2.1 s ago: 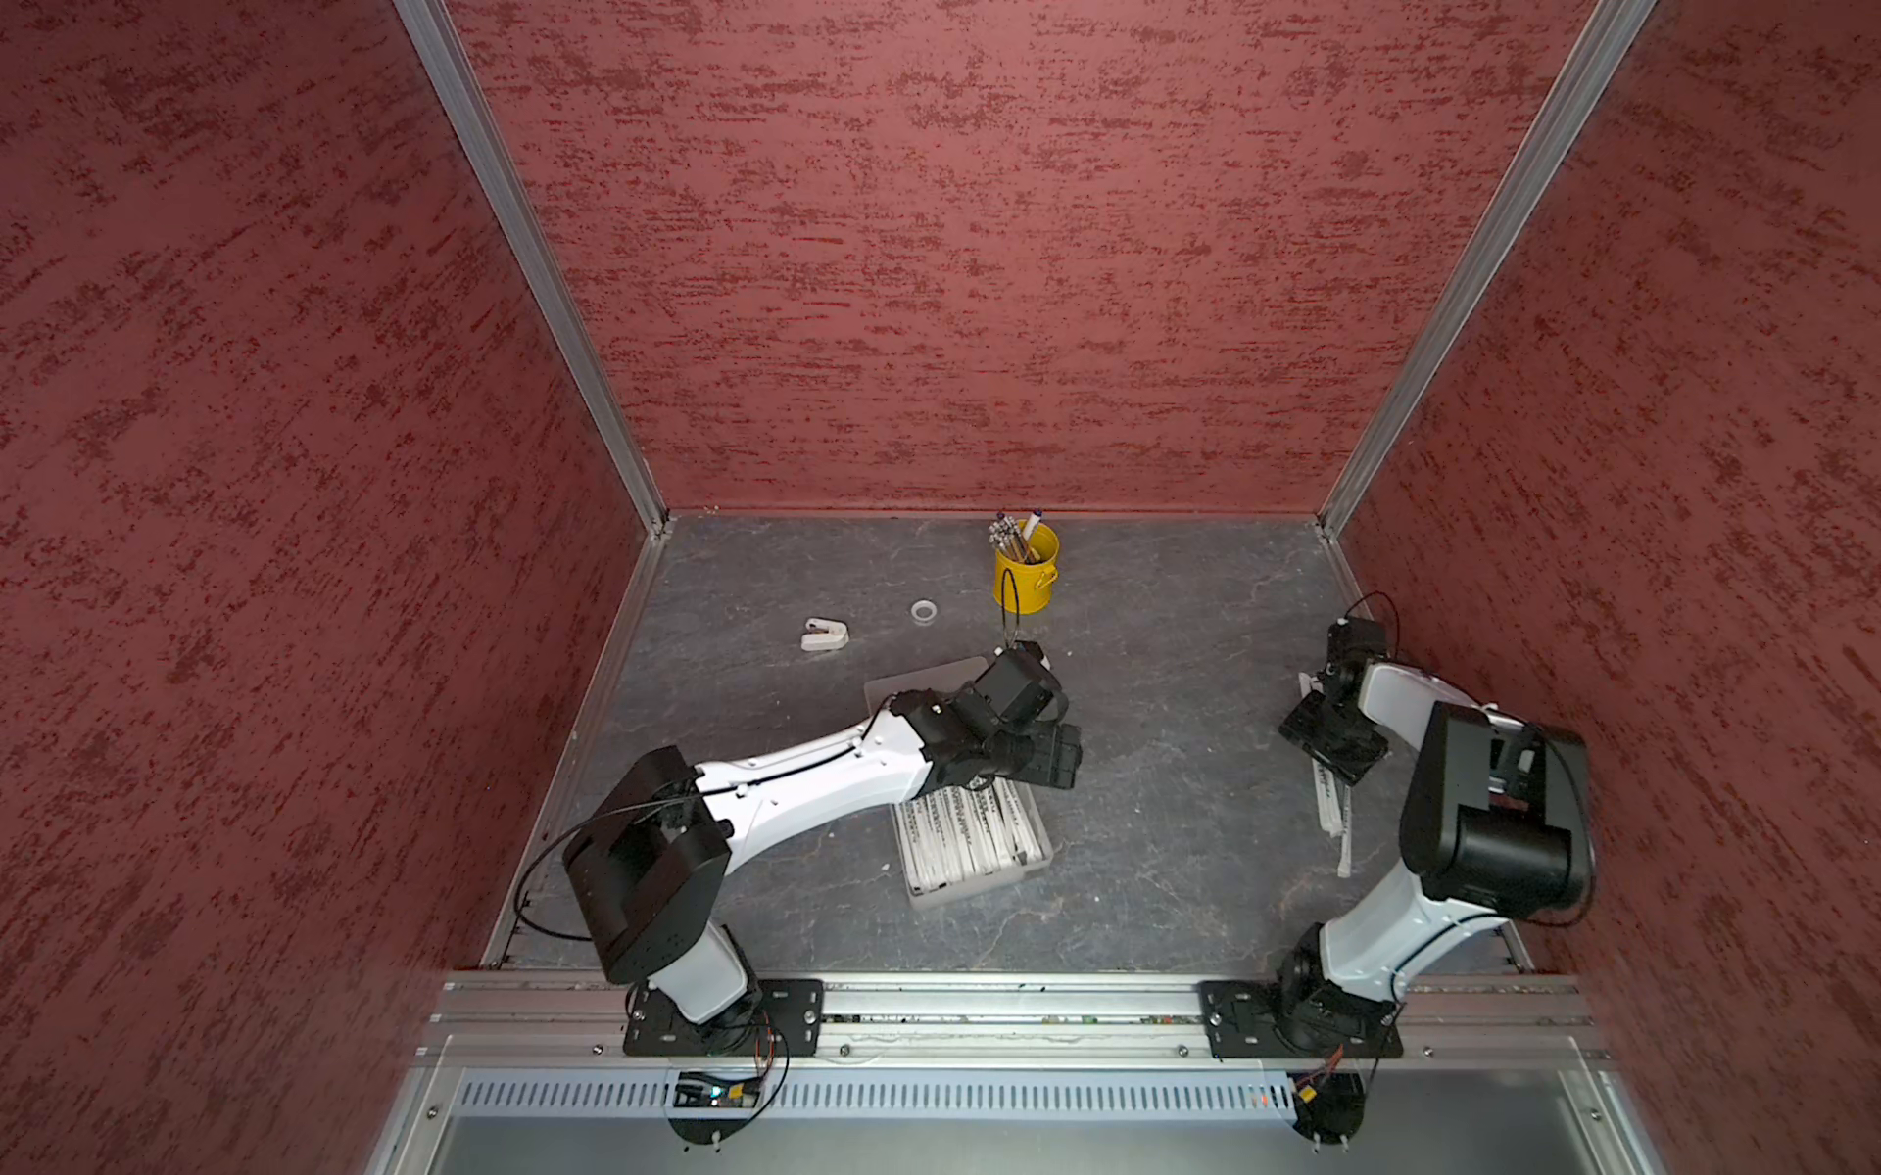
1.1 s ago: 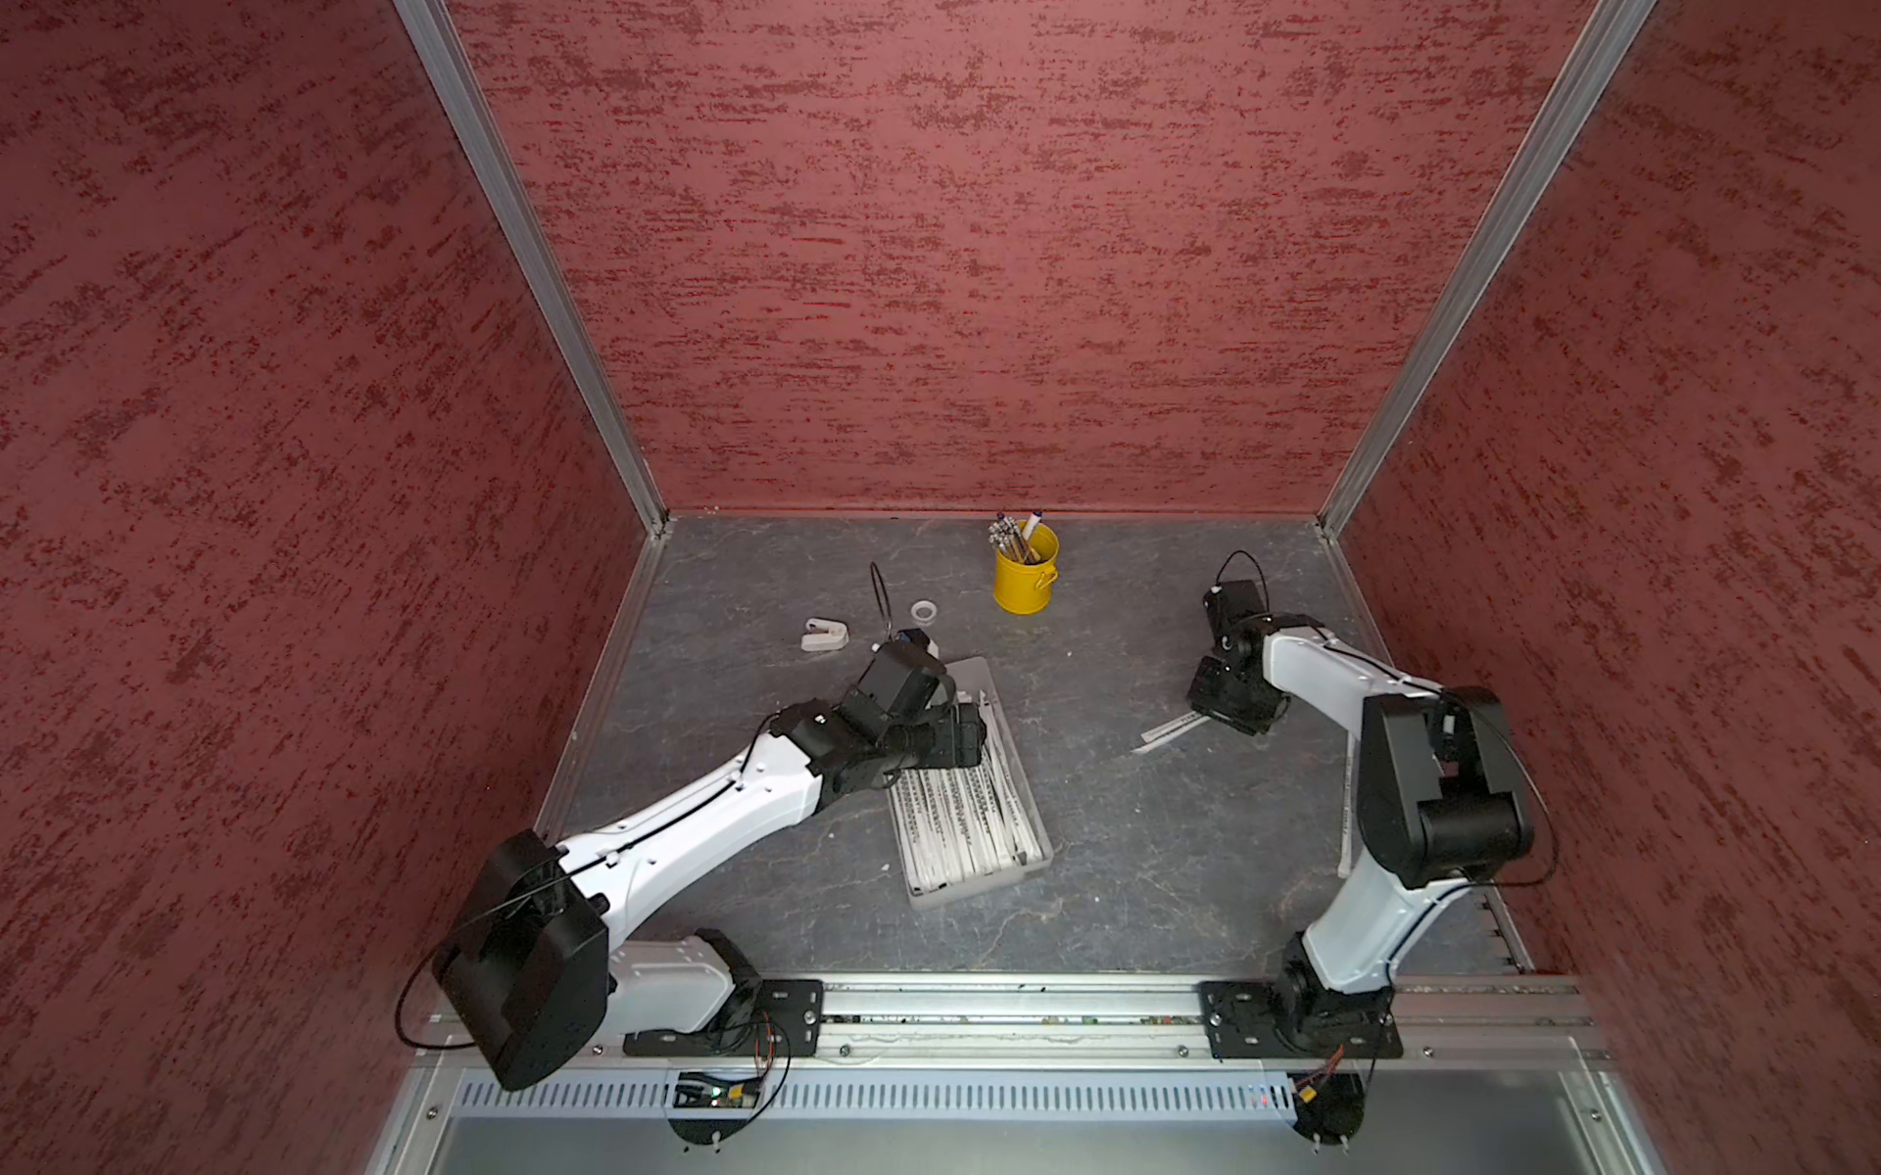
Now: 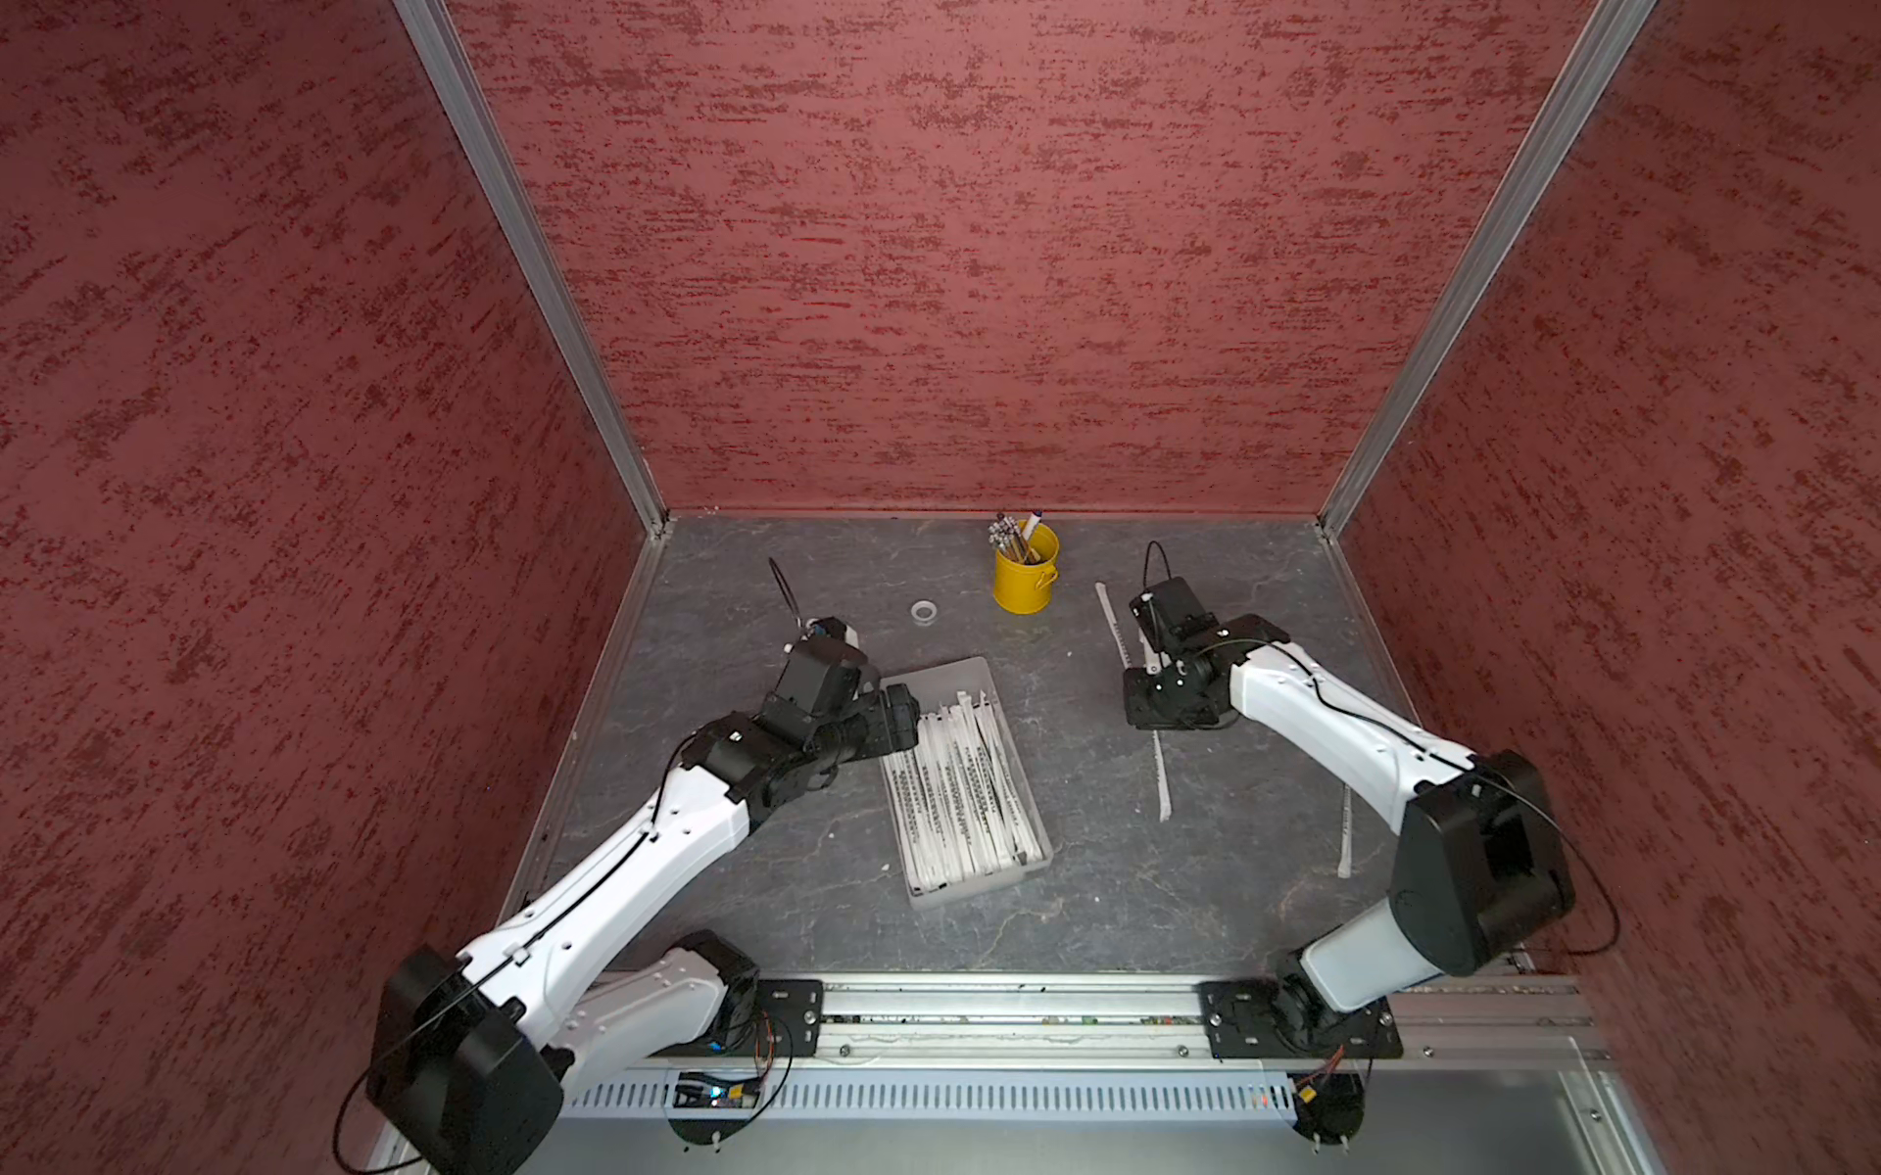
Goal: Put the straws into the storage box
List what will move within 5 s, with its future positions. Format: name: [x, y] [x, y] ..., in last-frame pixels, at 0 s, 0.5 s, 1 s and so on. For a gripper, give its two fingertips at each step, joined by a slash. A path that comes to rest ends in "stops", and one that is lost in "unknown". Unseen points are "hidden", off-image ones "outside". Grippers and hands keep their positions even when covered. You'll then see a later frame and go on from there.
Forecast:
white wrapped straw: [1155, 746] [1155, 746] [1163, 743] [1040, 768] [988, 780] stops
white wrapped straw: [1117, 640] [1117, 640] [1117, 640] [1117, 640] [1118, 642] [1121, 644] [1123, 646] [1124, 657] [1073, 693] [946, 754] [945, 774]
robot's left gripper: [853, 723]/[918, 710] [855, 742]/[919, 730] [844, 741]/[909, 728] [842, 751]/[906, 735] [851, 749]/[914, 732] [852, 747]/[916, 731] [970, 745]/[1036, 748] [968, 742]/[1034, 744] [850, 731]/[916, 717] [805, 769]/[869, 745] [817, 762]/[880, 739]
robot's right gripper: [1139, 715]/[1158, 715] [1150, 735]/[1168, 735] [1164, 723]/[1165, 723] [982, 739]/[983, 739] [1005, 765]/[1006, 764] [1008, 759]/[1023, 756] [1117, 659]/[1144, 662] [1114, 643]/[1126, 644] [1120, 692]/[1120, 692] [935, 762]/[935, 762] [929, 788]/[935, 788]

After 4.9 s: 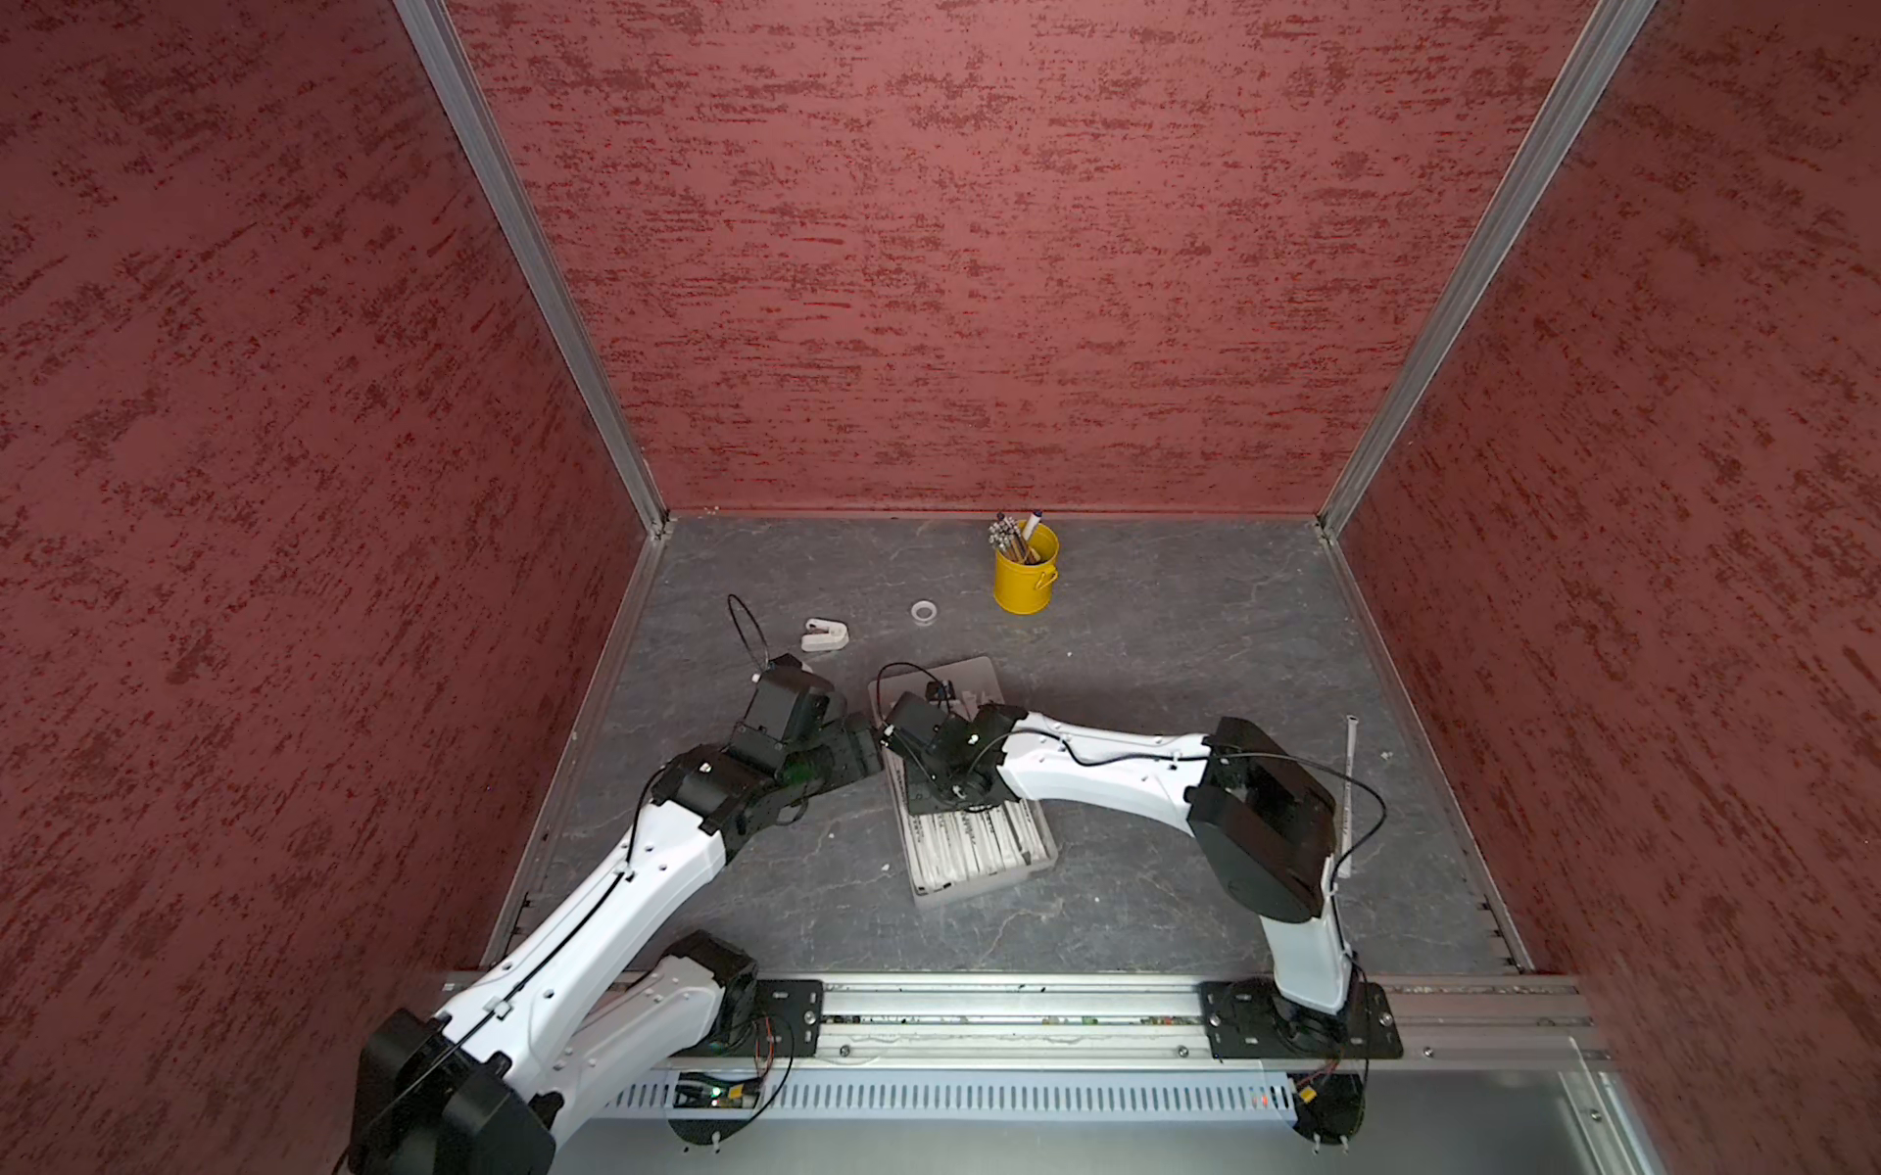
white wrapped straw: [1349, 796] [1349, 796] [1349, 796] [1349, 796] [1313, 768] [1244, 748] [1003, 759] [967, 781] stops
robot's left gripper: [816, 762]/[879, 739] [821, 739]/[885, 719] [986, 726]/[1053, 736] [1027, 716]/[1093, 728] [974, 708]/[1041, 714] [861, 721]/[927, 712] [821, 745]/[887, 727] [814, 755]/[880, 735] [794, 750]/[863, 730] [720, 703]/[803, 695] [682, 695]/[760, 674]
robot's right gripper: [935, 788]/[935, 788] [954, 752]/[970, 751] [1232, 726]/[1280, 747] [1313, 784]/[1364, 822] [1306, 770]/[1310, 773] [1250, 751]/[1250, 751] [992, 715]/[992, 715] [976, 769]/[976, 769] [970, 766]/[990, 763] [1171, 649]/[1250, 654] [1237, 658]/[1313, 674]

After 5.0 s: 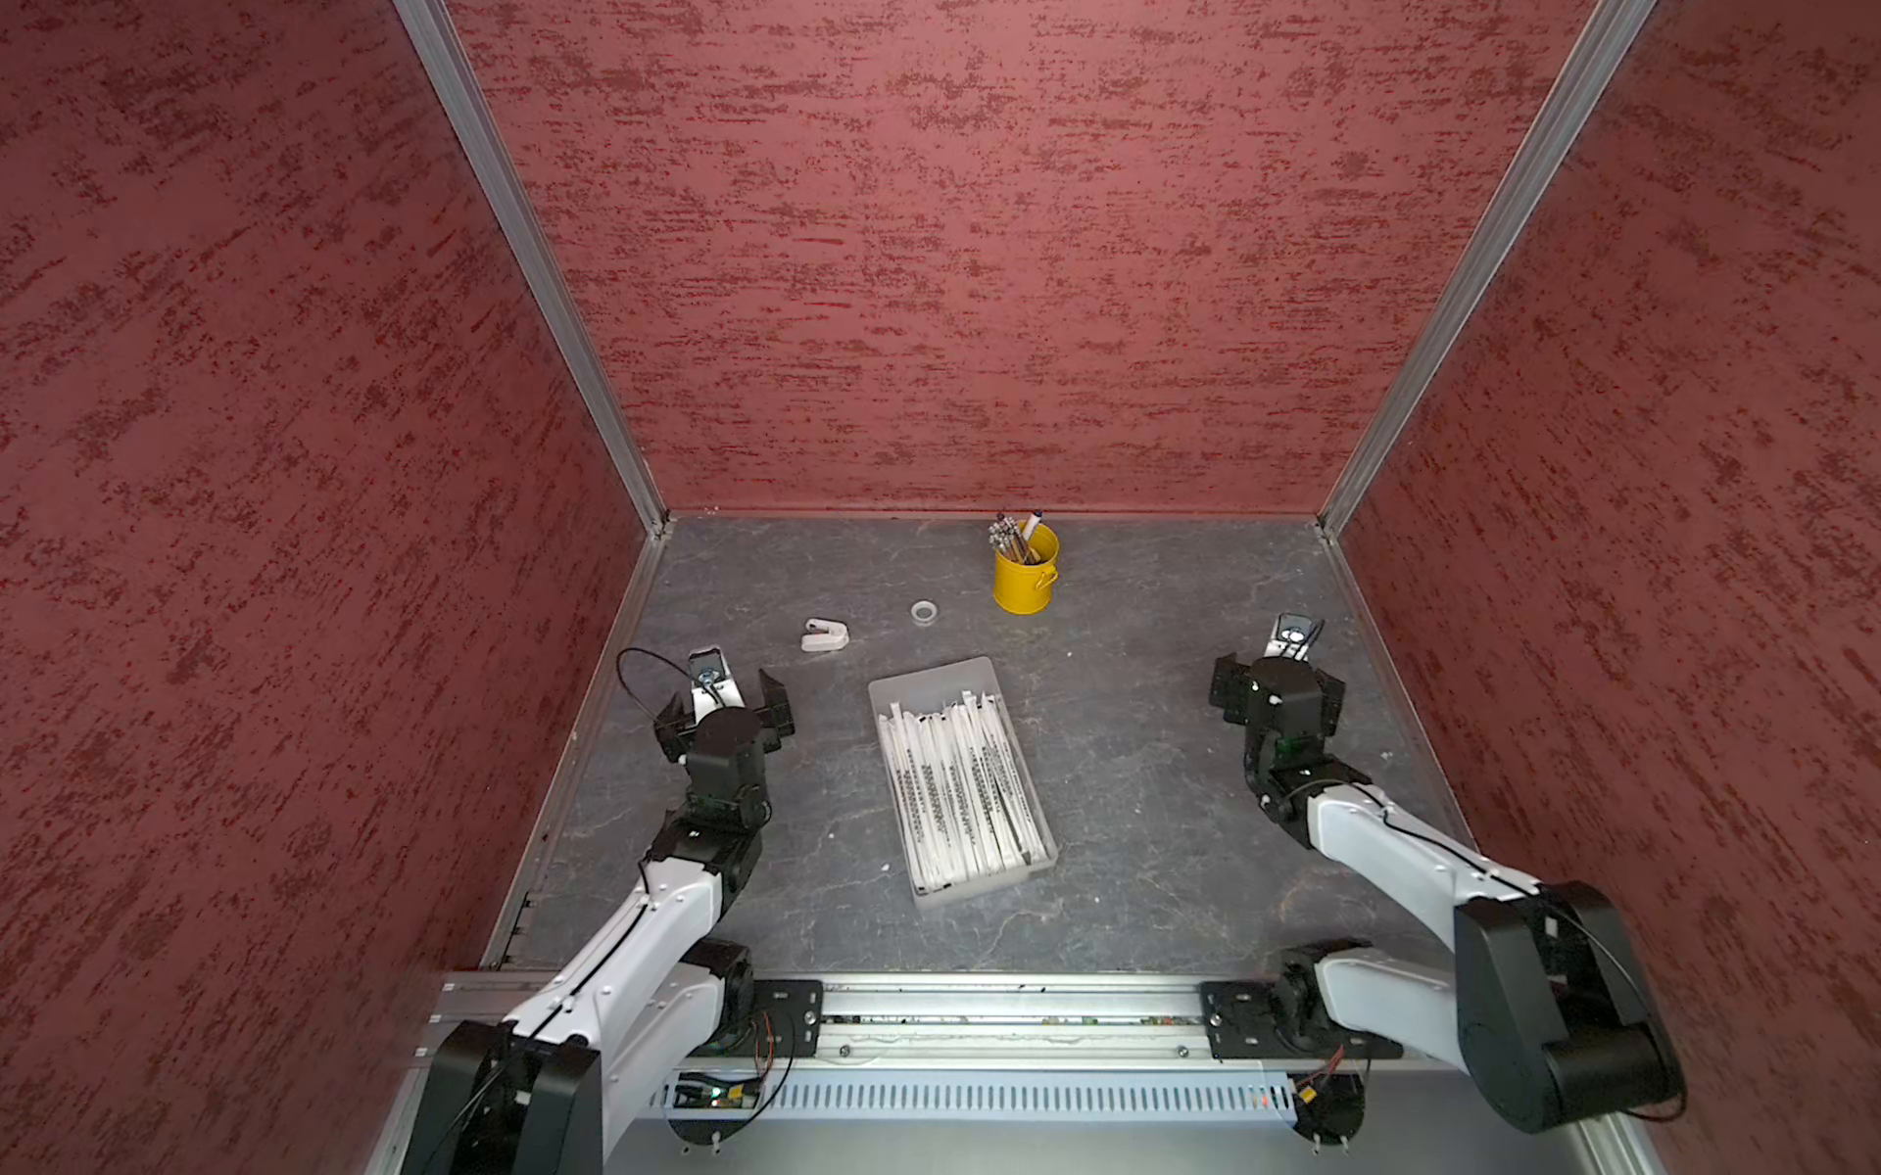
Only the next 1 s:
robot's left gripper: [682, 695]/[760, 674] [715, 674]/[787, 664] [726, 661]/[794, 654]

